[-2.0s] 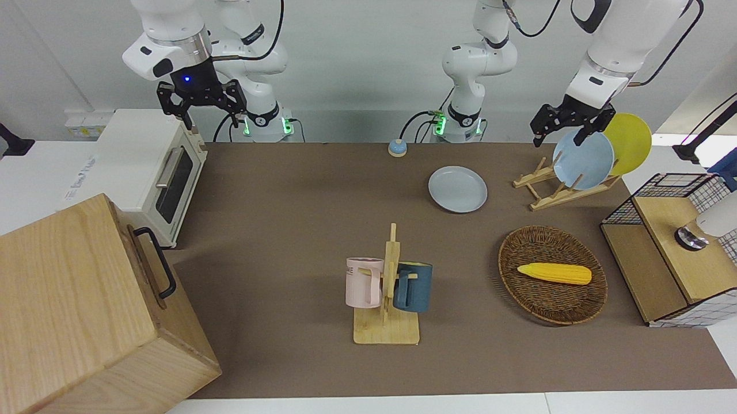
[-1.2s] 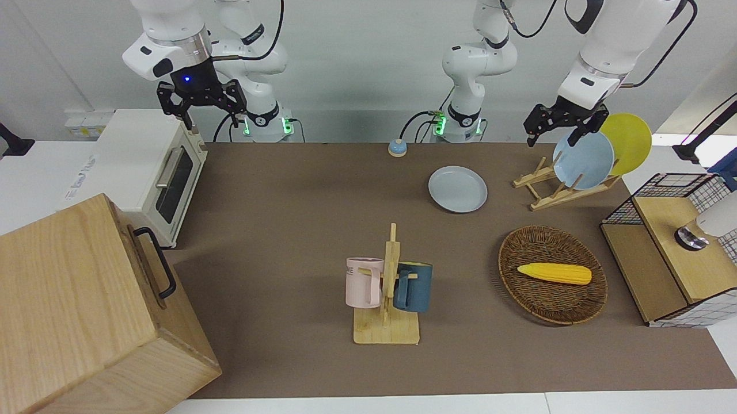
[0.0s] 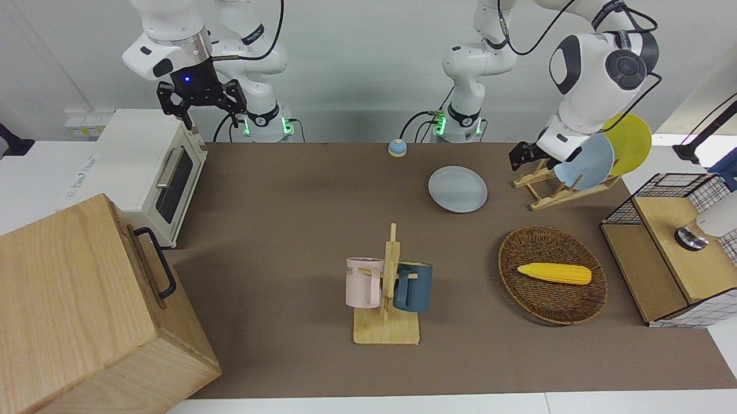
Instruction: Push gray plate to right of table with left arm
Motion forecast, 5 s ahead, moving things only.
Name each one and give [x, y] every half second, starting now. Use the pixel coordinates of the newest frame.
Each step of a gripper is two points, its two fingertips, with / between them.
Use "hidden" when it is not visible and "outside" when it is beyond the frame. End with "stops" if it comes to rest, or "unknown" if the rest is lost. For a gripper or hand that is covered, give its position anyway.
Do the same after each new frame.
gray plate: [457, 189] [457, 189] [457, 189] [457, 189] [457, 189] [457, 189] [459, 187] [458, 187] [456, 189] [447, 190] [415, 192]
robot's left gripper: [515, 167]/[548, 166] [503, 175]/[532, 173] [493, 180]/[516, 178] [485, 180]/[506, 180] [480, 181]/[499, 181] [478, 181]/[494, 181] [483, 182]/[483, 182] [482, 182]/[483, 182] [477, 183]/[478, 183] [462, 184]/[463, 184] [432, 185]/[432, 185]

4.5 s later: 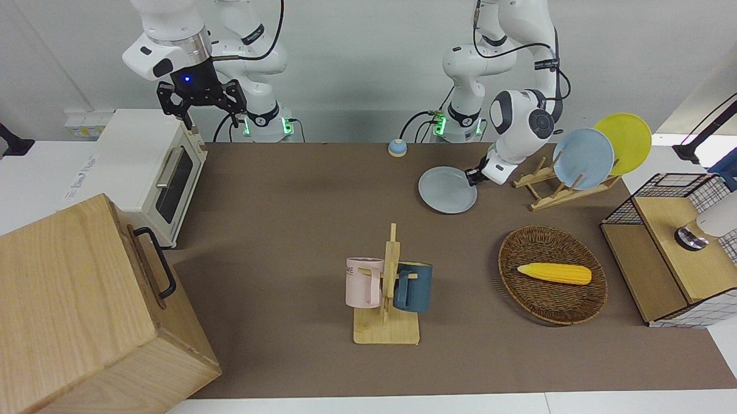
gray plate: [447, 190] [412, 192] [378, 194] [353, 194] [329, 194] [313, 195] stops
robot's left gripper: [461, 184]/[461, 184] [430, 185]/[430, 185] [401, 187]/[402, 187] [369, 187]/[370, 187] [346, 188]/[346, 188] [339, 188]/[339, 188] [331, 190]/[342, 189] [342, 186]/[367, 181] [391, 183]/[417, 178] [469, 183]/[498, 181] [522, 164]/[556, 162]

